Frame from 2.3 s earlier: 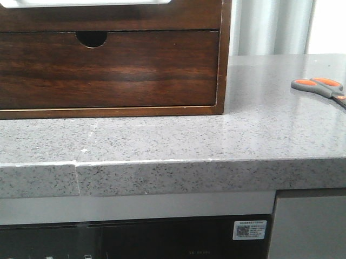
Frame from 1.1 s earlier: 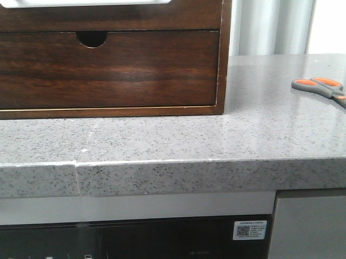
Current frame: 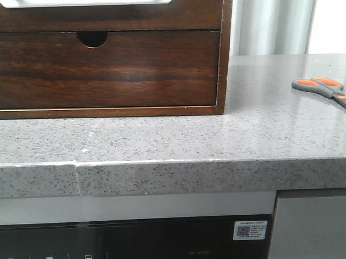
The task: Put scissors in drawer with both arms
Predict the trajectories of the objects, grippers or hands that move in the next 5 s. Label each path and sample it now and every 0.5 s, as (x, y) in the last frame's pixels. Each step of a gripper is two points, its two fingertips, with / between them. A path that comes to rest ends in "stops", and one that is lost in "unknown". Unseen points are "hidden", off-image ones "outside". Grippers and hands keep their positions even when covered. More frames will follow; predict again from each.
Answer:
left gripper: outside outside outside outside outside outside outside outside outside (42, 26)/(40, 0) (50, 18)/(48, 0)

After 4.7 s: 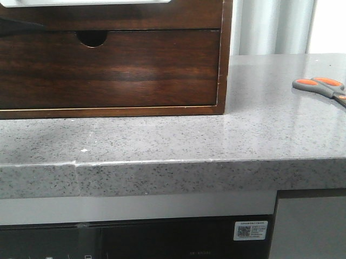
dark wooden drawer with white handle: (111, 15) (111, 15) (111, 15) (115, 17) (120, 19) (123, 20) stops
left gripper: (46, 28)/(44, 0) (52, 11)/(51, 0) (50, 2)/(50, 0) (35, 4)/(35, 0) (22, 5)/(22, 0) (17, 7)/(17, 0) (12, 8)/(12, 0) outside outside outside outside
right gripper: outside outside outside outside outside outside outside outside outside (307, 63)/(337, 64) (310, 73)/(339, 73)

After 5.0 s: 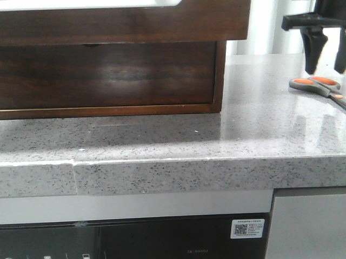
right gripper: (310, 73)/(339, 73) outside (343, 42)/(345, 42) (342, 78)/(345, 78) (325, 87)/(345, 87) (321, 98)/(345, 96) (326, 100)/(345, 98) (328, 99)/(345, 97) outside outside outside

